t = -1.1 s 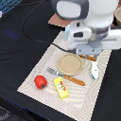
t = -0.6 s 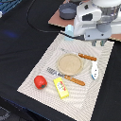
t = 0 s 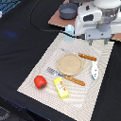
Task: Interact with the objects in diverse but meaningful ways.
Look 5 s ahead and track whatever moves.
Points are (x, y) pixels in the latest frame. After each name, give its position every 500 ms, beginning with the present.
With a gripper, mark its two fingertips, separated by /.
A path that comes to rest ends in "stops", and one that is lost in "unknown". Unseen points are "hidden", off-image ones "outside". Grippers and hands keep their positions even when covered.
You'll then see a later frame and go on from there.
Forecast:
gripper: (94, 41)/(101, 41) (95, 47)/(101, 48) (97, 53)/(103, 55) (96, 55)/(102, 56) (95, 56)/(102, 56) (93, 59)/(99, 59) (90, 62)/(96, 63) (90, 62)/(96, 63) (91, 63)/(98, 63) (95, 63)/(101, 64) (93, 65)/(99, 66)

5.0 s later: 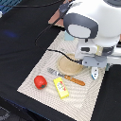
white and blue toy fish: (95, 71) (95, 71) (95, 71) (95, 71) (102, 60) (108, 48) (104, 44) (98, 41) (92, 39) (88, 41) (85, 44)
gripper: (93, 65)/(99, 66) (92, 66)/(98, 66) (91, 66)/(97, 67) (91, 66)/(97, 67) (97, 56)/(104, 56) (103, 44)/(108, 43) (99, 40)/(104, 38) (93, 37)/(98, 36) (87, 36)/(91, 35) (82, 37)/(87, 36) (84, 39)/(88, 38)

